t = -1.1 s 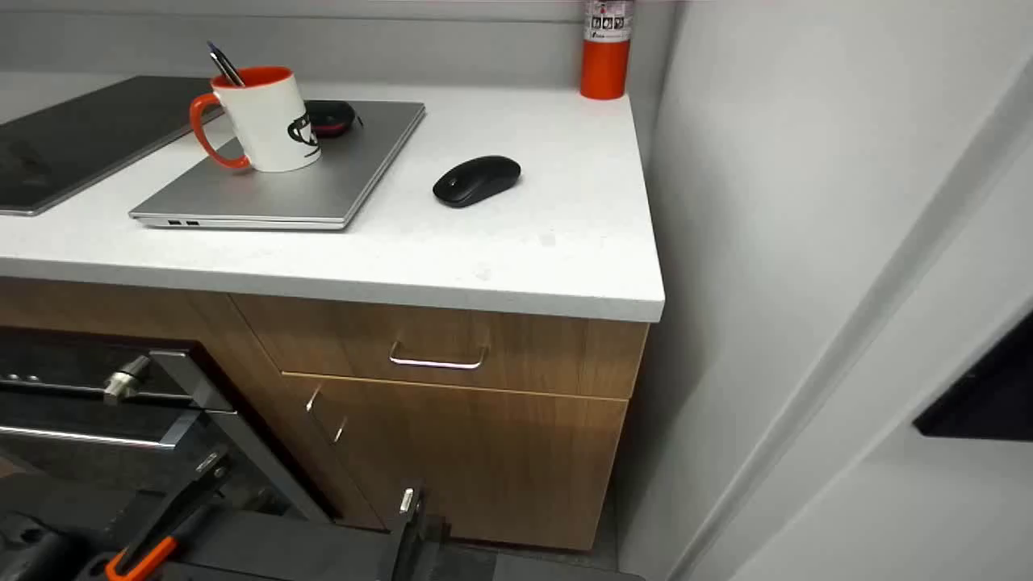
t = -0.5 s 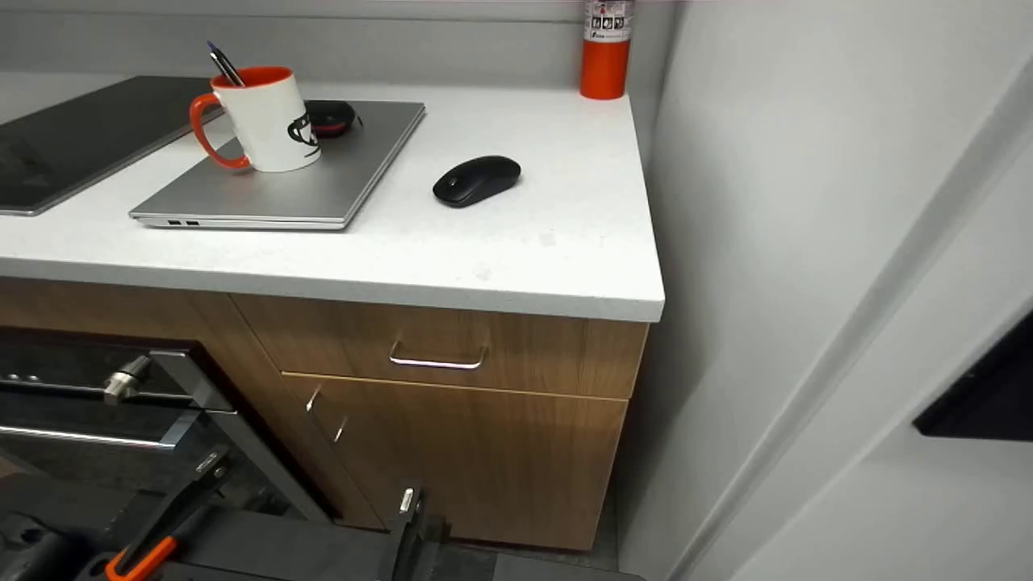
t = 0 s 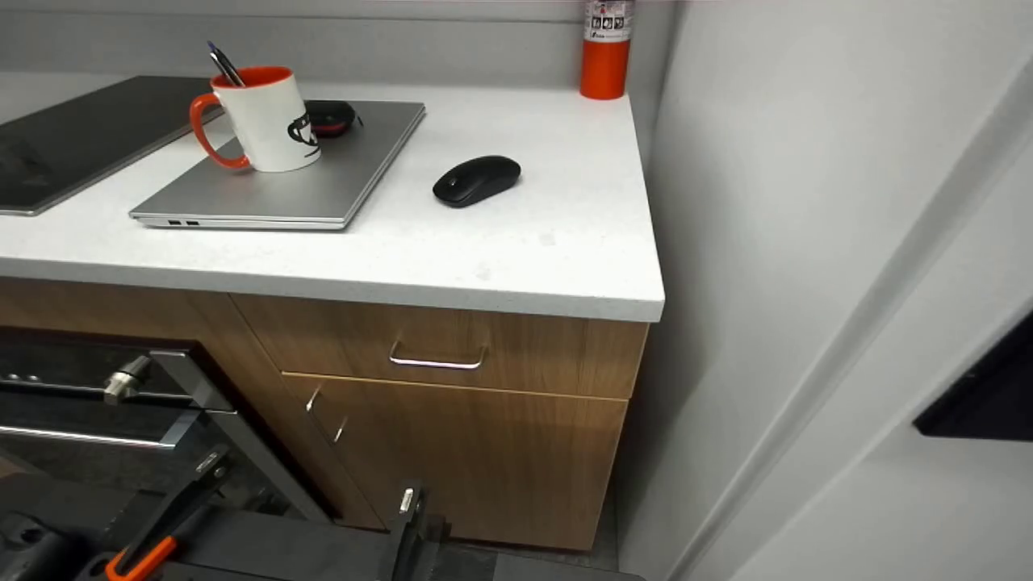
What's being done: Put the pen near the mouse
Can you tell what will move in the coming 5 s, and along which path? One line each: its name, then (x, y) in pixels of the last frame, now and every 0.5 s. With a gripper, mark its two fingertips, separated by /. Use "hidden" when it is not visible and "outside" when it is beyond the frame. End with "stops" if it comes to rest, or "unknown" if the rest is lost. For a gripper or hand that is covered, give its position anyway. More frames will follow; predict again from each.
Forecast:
black pen: (250, 97) (250, 97) (250, 97) (250, 97) (250, 97) (250, 97) (250, 97) (249, 96) (244, 97) (232, 93) (219, 52)
black robot gripper: outside outside outside outside (204, 15)/(303, 35) (174, 16)/(279, 36) (148, 21)/(259, 44) (163, 45)/(257, 63) (191, 62)/(245, 68) (208, 56)/(226, 59) (207, 44)/(223, 47)

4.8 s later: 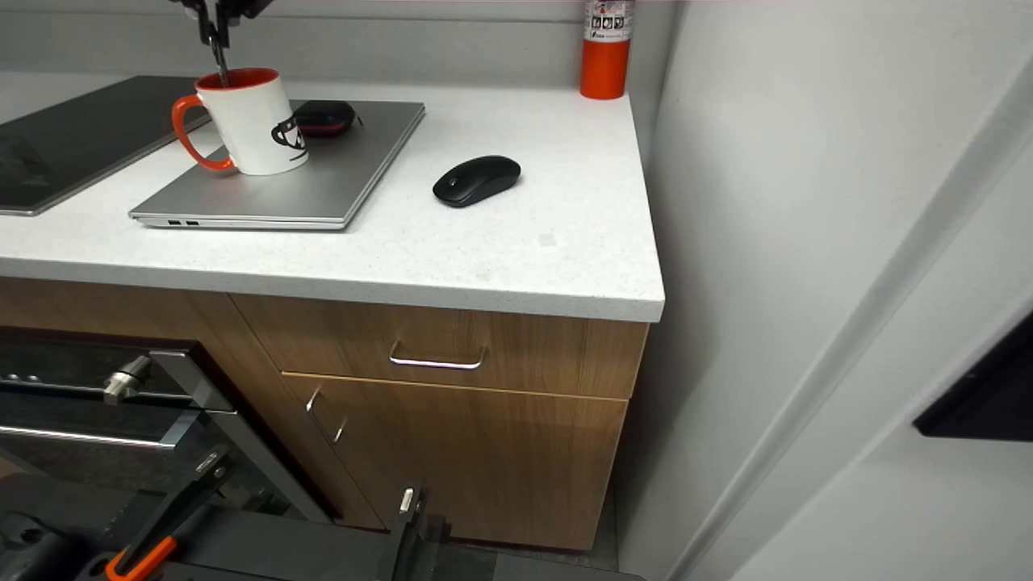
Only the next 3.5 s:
black pen: (224, 81) (211, 8) (291, 24) (358, 39) (384, 40) (440, 66) (454, 105) (469, 138)
black robot gripper: (207, 44)/(223, 47) outside outside (350, 12)/(360, 16) (379, 16)/(389, 19) (438, 49)/(447, 52) (454, 79)/(465, 79) (460, 89)/(482, 89)

